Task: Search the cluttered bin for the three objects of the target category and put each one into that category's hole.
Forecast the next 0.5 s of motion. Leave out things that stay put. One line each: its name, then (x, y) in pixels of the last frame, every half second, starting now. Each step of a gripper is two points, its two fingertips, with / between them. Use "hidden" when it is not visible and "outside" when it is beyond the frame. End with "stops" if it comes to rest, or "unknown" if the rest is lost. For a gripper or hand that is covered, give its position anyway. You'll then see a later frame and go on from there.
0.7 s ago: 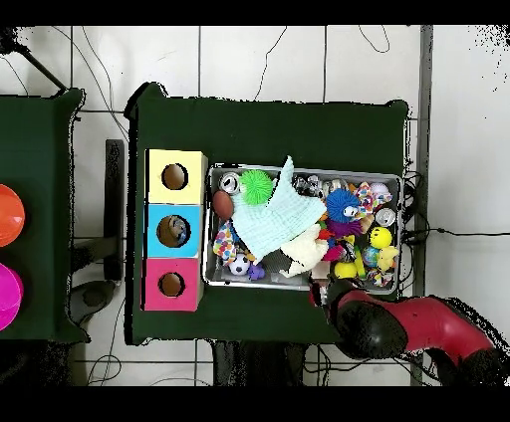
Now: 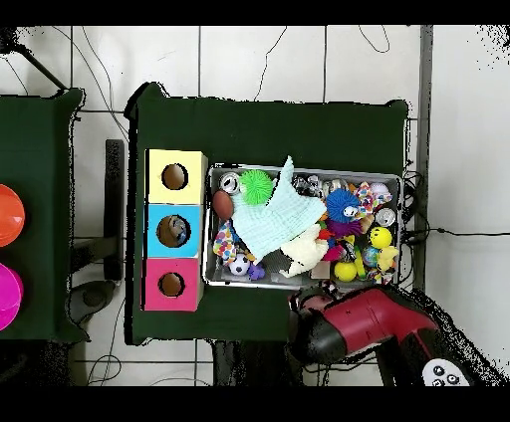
gripper: (309, 288)/(323, 281) (319, 294)/(334, 288)

